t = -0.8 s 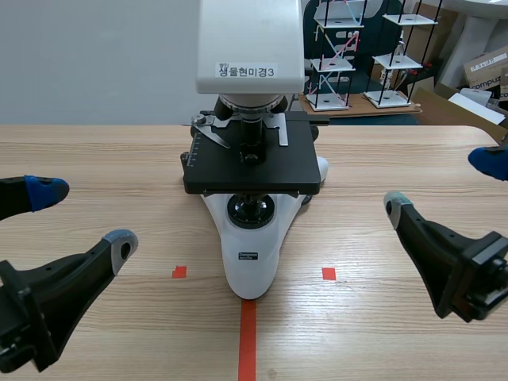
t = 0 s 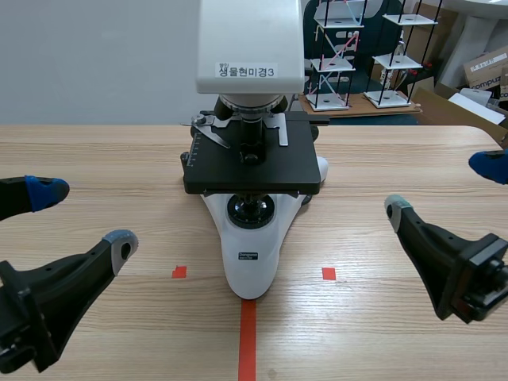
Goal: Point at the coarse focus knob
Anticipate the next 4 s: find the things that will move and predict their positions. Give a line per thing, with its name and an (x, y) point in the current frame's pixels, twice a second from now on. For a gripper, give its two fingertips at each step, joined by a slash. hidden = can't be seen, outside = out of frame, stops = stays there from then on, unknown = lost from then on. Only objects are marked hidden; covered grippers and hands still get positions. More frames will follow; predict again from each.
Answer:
robot's right gripper: (407, 203)/(487, 163) (448, 119)/(483, 95) (446, 47)/(446, 47) (405, 26)/(406, 26) (360, 44)/(360, 44) (338, 60)/(338, 60) stops

